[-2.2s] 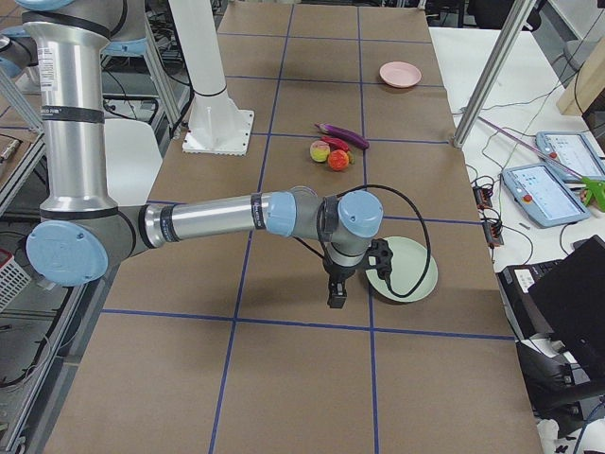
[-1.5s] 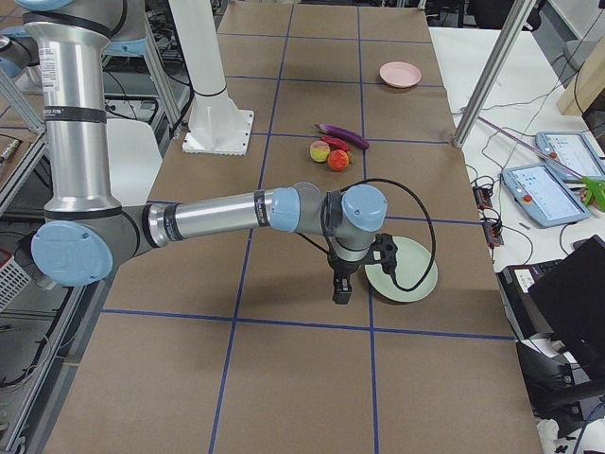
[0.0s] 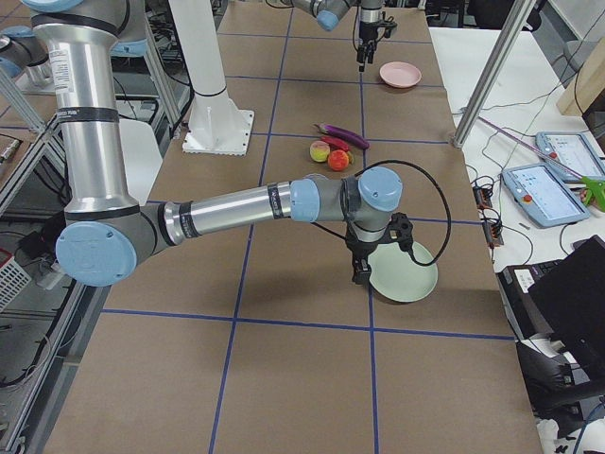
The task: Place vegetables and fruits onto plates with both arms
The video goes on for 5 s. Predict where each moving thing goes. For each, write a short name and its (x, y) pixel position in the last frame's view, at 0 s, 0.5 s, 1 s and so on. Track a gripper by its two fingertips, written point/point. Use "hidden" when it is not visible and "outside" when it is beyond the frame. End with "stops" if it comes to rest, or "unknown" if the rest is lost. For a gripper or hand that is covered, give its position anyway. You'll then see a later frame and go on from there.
purple eggplant: (344, 135) (344, 135) (344, 135) (344, 135) (344, 135) (345, 135) (350, 125) (361, 106) (371, 87) (379, 76) (387, 66)
robot's left gripper: (370, 64)/(362, 71) (370, 100)/(365, 109) (363, 118)/(358, 128) (359, 124)/(353, 135) (354, 129)/(348, 139) (351, 132)/(347, 140) (350, 134)/(348, 139) (368, 113)/(367, 117) (377, 88)/(377, 91) (389, 64)/(389, 68) (394, 52)/(396, 57)
robot's right gripper: (350, 248)/(356, 279) (351, 246)/(357, 277) (351, 246)/(357, 276) (351, 246)/(356, 277) (351, 247)/(356, 278) (351, 248)/(356, 278) (353, 243)/(359, 274) (366, 213)/(372, 243) (364, 167)/(366, 194) (354, 141)/(354, 162) (354, 137)/(353, 156)

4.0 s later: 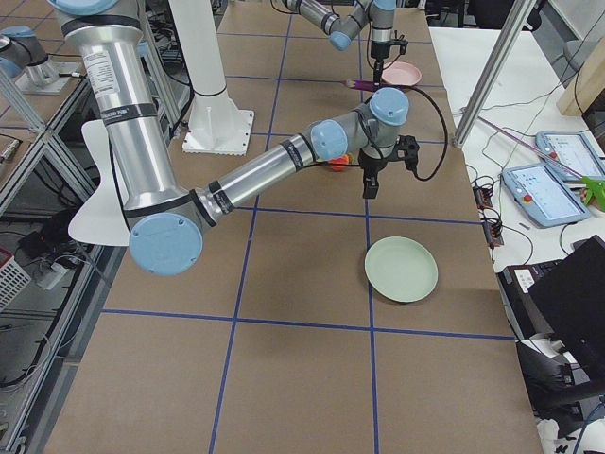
purple eggplant: (371, 87) (379, 76) (387, 66) (396, 56) (401, 60) stops
robot's left gripper: (377, 88)/(377, 91) (389, 64)/(389, 68) (394, 52)/(396, 57) (396, 55)/(399, 60) (402, 59)/(405, 64) (402, 63)/(404, 68) (402, 57)/(407, 68) (408, 46)/(414, 59) stops
robot's right gripper: (364, 167)/(366, 194) (354, 141)/(354, 162) (354, 137)/(353, 156) (353, 140)/(352, 158) (352, 139)/(351, 157) (352, 140)/(351, 157) (352, 140)/(351, 157) (349, 139)/(348, 156) (347, 143)/(346, 159) (346, 148)/(345, 164) (345, 150)/(344, 165)

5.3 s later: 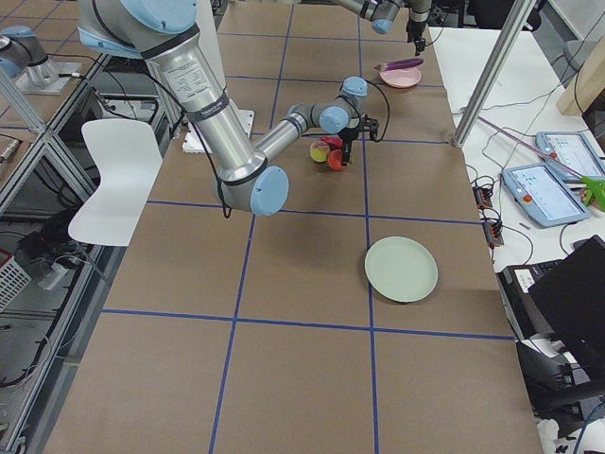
red pomegranate: (338, 160) (342, 154) (355, 165) (374, 189) (393, 213) (397, 242) (393, 268) (393, 271) (393, 274) (391, 277) (394, 280)
robot's left gripper: (409, 44)/(415, 56) (408, 43)/(415, 56) (408, 45)/(415, 58) (392, 73)/(398, 85) (375, 97)/(379, 108) (365, 107)/(367, 119) (359, 113)/(360, 125) (354, 118)/(354, 131) (349, 128)/(348, 141) (348, 136)/(347, 148) (345, 140)/(344, 151)
robot's right gripper: (345, 152)/(344, 165) (346, 149)/(346, 160) (362, 145)/(361, 156) (384, 156)/(384, 167) (406, 193)/(408, 205) (403, 241)/(408, 255) (399, 260)/(404, 274) (399, 262)/(405, 279) (411, 250)/(418, 273) (416, 235)/(421, 260) (416, 228)/(420, 254)

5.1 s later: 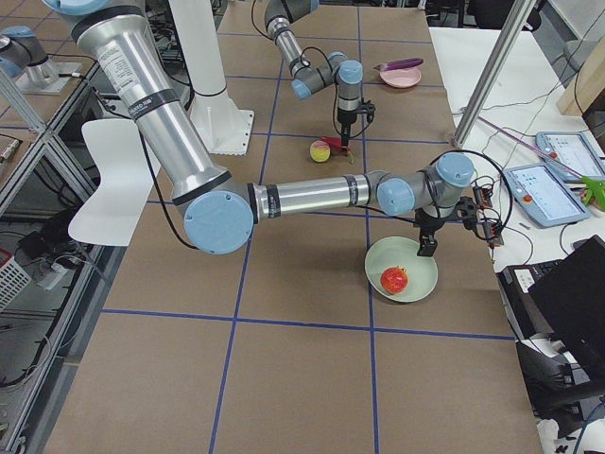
red chili pepper: (337, 145) (342, 141) (347, 137) (359, 123) (378, 91) (392, 65) (394, 59) stops
robot's left gripper: (345, 140)/(344, 152) (344, 145)/(343, 152) (350, 142)/(349, 146) (371, 121)/(371, 125) (394, 85)/(394, 89) (401, 64)/(402, 67) (403, 58)/(403, 61) stops
robot's right gripper: (416, 228)/(420, 254) (416, 225)/(420, 251) (417, 219)/(420, 245) (408, 194)/(408, 219) (382, 162)/(379, 183) (360, 146)/(356, 164) (346, 139)/(343, 156) (339, 142)/(335, 158) (334, 145)/(331, 160) (330, 147)/(326, 162) (327, 149)/(323, 164)

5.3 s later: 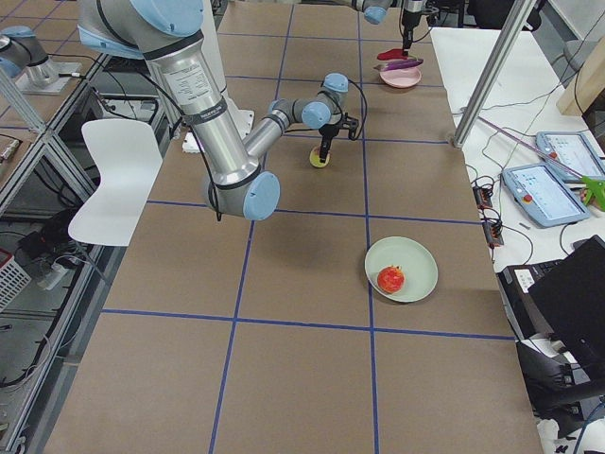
red chili pepper: (393, 55) (396, 58) (398, 61) (401, 63) (403, 64) (404, 66) (404, 69) (403, 73) stops
yellow-pink peach: (320, 157) (322, 149) (324, 141) (328, 137) (333, 137) (342, 142) (359, 165) (376, 188) (389, 209) (394, 228) (399, 246)
robot's left gripper: (403, 54)/(403, 57) (403, 54)/(403, 58) (404, 58)/(405, 62) (413, 58)/(414, 62) (417, 57)/(417, 61) (414, 61)/(415, 66) (415, 54)/(417, 67) (414, 51)/(416, 64) (393, 37)/(393, 47) (387, 30)/(385, 41) (386, 30)/(385, 41)
robot's right gripper: (326, 148)/(323, 162) (326, 141)/(322, 153) (330, 131)/(326, 144) (335, 127)/(331, 141) (341, 127)/(336, 141) (346, 127)/(341, 141) (362, 131)/(358, 146) (387, 165)/(389, 180) (394, 204)/(399, 219) (403, 234)/(409, 250) (401, 239)/(407, 255)

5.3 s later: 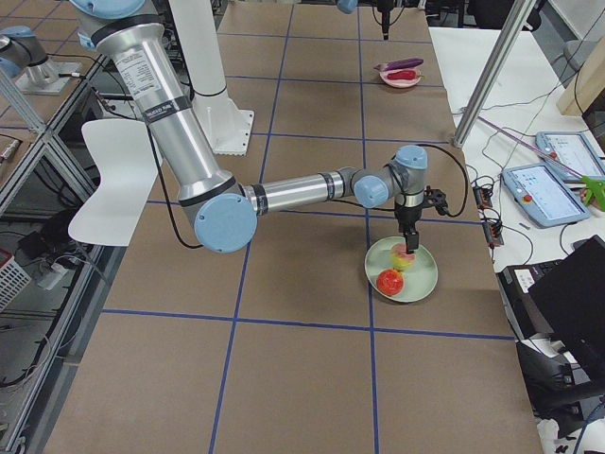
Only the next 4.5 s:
robot's left gripper: (386, 30)/(385, 40) (385, 20)/(382, 30) outside/(365, 5) outside outside stops
robot's right gripper: (402, 233)/(409, 253) (407, 221)/(414, 243) (382, 223)/(390, 248) (357, 234)/(361, 262) (346, 249)/(346, 278) (337, 262)/(334, 295) (336, 275)/(332, 309) stops

